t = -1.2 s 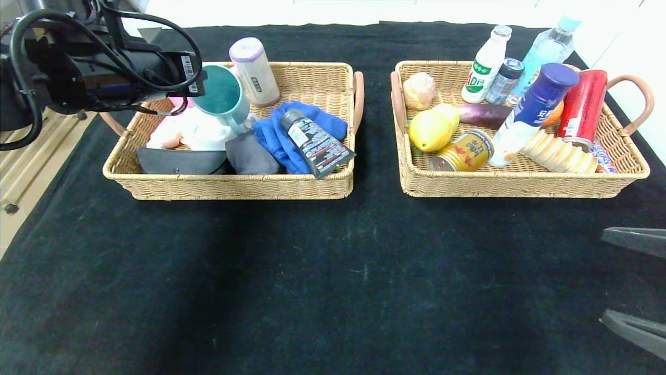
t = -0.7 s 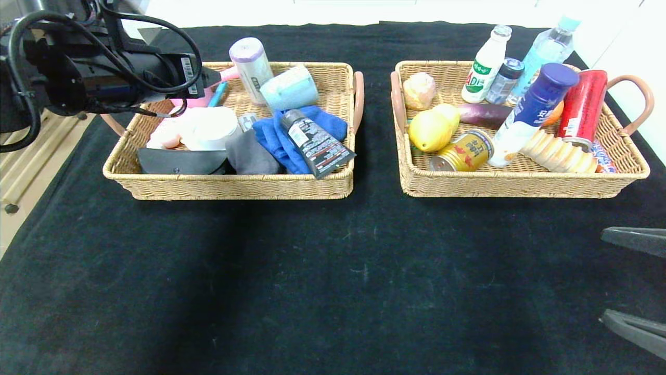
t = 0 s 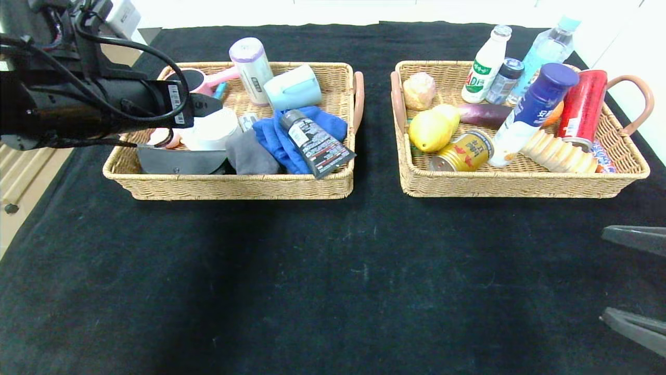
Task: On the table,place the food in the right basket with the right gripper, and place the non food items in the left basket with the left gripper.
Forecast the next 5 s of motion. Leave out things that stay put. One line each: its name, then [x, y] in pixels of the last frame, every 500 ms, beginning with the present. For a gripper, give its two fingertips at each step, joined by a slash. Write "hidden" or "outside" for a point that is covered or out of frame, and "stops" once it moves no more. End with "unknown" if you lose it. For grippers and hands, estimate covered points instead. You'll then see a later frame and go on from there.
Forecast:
left gripper: [223, 104]/[194, 92] [203, 158]/[146, 142] [148, 206]/[72, 182] [91, 227]/[11, 195] outside outside outside outside outside outside outside
right gripper: [600, 314]/[603, 231] [602, 285]/[610, 218] [610, 269]/[627, 216] [620, 271]/[644, 223] outside outside outside outside outside outside outside

